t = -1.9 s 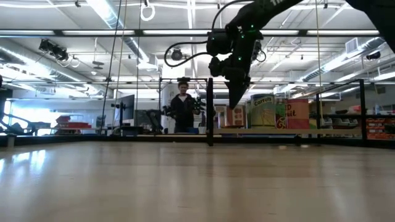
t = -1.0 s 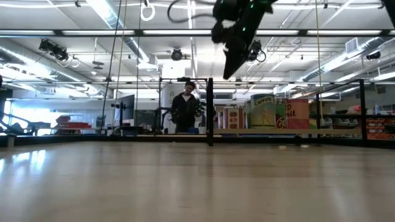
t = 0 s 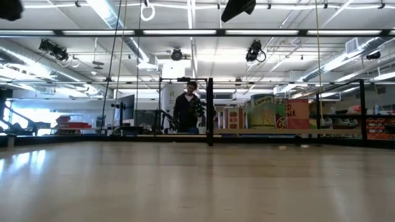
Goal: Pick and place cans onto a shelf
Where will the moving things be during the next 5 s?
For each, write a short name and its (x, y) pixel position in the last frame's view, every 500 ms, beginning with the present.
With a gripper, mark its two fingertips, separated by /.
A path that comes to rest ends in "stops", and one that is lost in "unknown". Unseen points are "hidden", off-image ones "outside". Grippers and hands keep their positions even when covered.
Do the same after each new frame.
teal tuna fish can: hidden hidden hidden hidden hidden (49, 153) (50, 153) (190, 156) (345, 157) (387, 153) (387, 147)
robot's left gripper: outside outside outside outside outside outside outside (58, 171)/(58, 171) (170, 117)/(169, 114) (129, 112)/(119, 97) (140, 110)/(144, 99)
robot's right gripper: (224, 20)/(224, 20) outside outside outside outside outside outside outside outside/(298, 15) outside/(350, 83) outside/(339, 127)

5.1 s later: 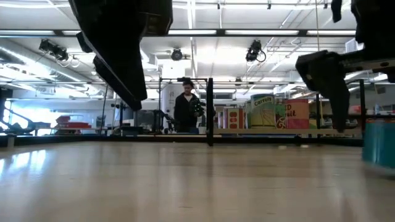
teal tuna fish can: (388, 146) (349, 165) (343, 165) (319, 166) (313, 122) (318, 48) (328, 66) (331, 96) (330, 108) (329, 119) (328, 122)
robot's left gripper: (140, 110)/(145, 100) (129, 115)/(131, 111) (116, 99)/(115, 92) (109, 88)/(108, 78) (107, 87)/(103, 79) (122, 52)/(121, 45) (156, 33)/(157, 22) (161, 37)/(168, 27) (160, 38)/(167, 27) (156, 41)/(163, 29) (156, 40)/(163, 29)
robot's right gripper: outside/(339, 132) outside/(344, 167) outside/(290, 137) (364, 142)/(237, 127) (366, 191)/(253, 169) (346, 58)/(292, 83) (337, 69)/(335, 68) (323, 100)/(318, 95) (329, 119)/(325, 113) (330, 125)/(327, 120) (327, 122)/(325, 117)

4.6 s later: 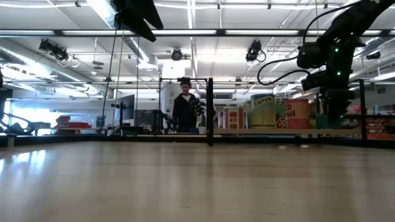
robot's left gripper: (156, 40)/(163, 29) (156, 40)/(163, 29) (157, 40)/(163, 28) (158, 39)/(164, 26) outside outside outside outside outside outside outside
robot's right gripper: (330, 125)/(326, 120) (327, 122)/(325, 117) (327, 124)/(326, 118) (323, 113)/(324, 108) (309, 65)/(313, 73) outside outside outside outside outside outside

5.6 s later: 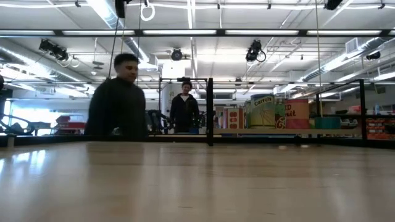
robot's left gripper: outside (140, 10)/(140, 9) (116, 35)/(115, 34) (107, 49)/(106, 48) (104, 46)/(104, 45) (103, 57)/(103, 56) (103, 57)/(103, 56) (101, 51)/(100, 50) (84, 27)/(82, 26) stops
robot's right gripper: outside outside (318, 6)/(312, 13) (315, 14)/(311, 20) (312, 21)/(308, 26) (313, 25)/(308, 30) (307, 60)/(303, 63) stops

